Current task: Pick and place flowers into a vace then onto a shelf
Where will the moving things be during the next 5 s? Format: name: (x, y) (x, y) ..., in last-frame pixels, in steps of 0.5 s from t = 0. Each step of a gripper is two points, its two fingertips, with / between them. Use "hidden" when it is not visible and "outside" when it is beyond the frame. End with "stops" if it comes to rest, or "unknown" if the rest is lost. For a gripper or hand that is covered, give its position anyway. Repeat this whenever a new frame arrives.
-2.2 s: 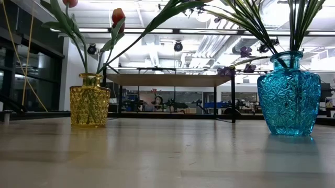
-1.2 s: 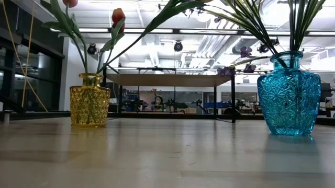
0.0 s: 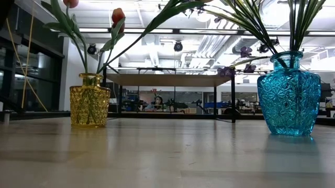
purple and pink flowers with long thin leaves: (267, 34) (267, 34) (267, 34) (268, 33) (269, 33) (267, 32) (266, 30) (265, 28) (262, 28) (260, 32) (259, 34)
pink and orange tulips: (103, 39) (104, 39) (104, 40) (105, 40) (106, 40) (105, 40) (103, 39) (101, 38) (98, 38) stops

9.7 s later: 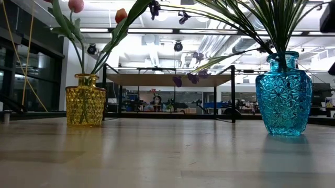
robot's right gripper: outside outside/(328, 63) outside outside outside outside outside outside/(321, 60) (315, 56)/(302, 67) (317, 57)/(302, 69) (318, 54)/(302, 67)

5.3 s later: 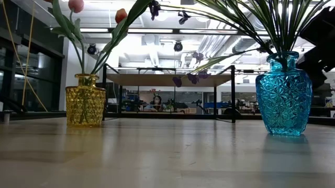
blue glass vase: (284, 95) (284, 95) (283, 95) (282, 95) (282, 95) (282, 95) (280, 94) (277, 94) (275, 94) (273, 94) (272, 94)
purple and pink flowers with long thin leaves: (260, 34) (260, 34) (259, 34) (256, 33) (256, 33) (256, 33) (254, 32) (251, 32) (249, 31) (245, 33) (245, 33)
robot's right gripper: (307, 56)/(290, 71) (310, 59)/(287, 79) (302, 66)/(280, 84) (293, 66)/(273, 84) (291, 62)/(271, 80) (292, 63)/(270, 80) (281, 60)/(262, 77) (274, 66)/(256, 82) (283, 67)/(261, 83) (279, 68)/(259, 83) (283, 66)/(260, 82)

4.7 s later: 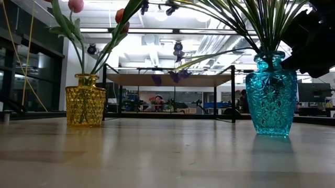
blue glass vase: (271, 95) (273, 94) (269, 94) (269, 94) (267, 94) (260, 94) (256, 94) (252, 94) (251, 95) stops
purple and pink flowers with long thin leaves: (244, 33) (245, 32) (242, 33) (242, 33) (241, 33) (234, 33) (229, 34) (225, 34) (223, 34) (222, 34) (220, 34)
robot's right gripper: (280, 67)/(259, 82) (285, 65)/(261, 81) (280, 66)/(258, 81) (278, 63)/(256, 79) (277, 68)/(255, 83) (269, 69)/(248, 83) (264, 69)/(245, 82) (261, 69)/(240, 81) (258, 68)/(238, 81) (261, 60)/(239, 74) (252, 64)/(232, 78)

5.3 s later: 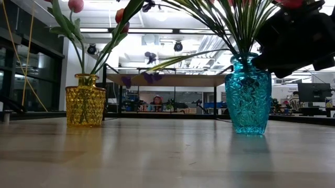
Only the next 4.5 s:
blue glass vase: (248, 94) (249, 94) (249, 94) (246, 93) (245, 93) (244, 93) (243, 93) (240, 91) (235, 79) (225, 60)
purple and pink flowers with long thin leaves: (218, 34) (218, 34) (218, 34) (215, 34) (214, 34) (213, 33) (213, 33) (210, 32) (208, 20) (207, 5)
robot's right gripper: (249, 66)/(229, 80) (247, 67)/(228, 80) (248, 69)/(229, 81) (245, 70)/(230, 80) (245, 71)/(231, 80) (242, 71)/(231, 78) (240, 69)/(230, 76) (236, 65)/(227, 73) (233, 52)/(224, 61) (227, 37)/(220, 45)

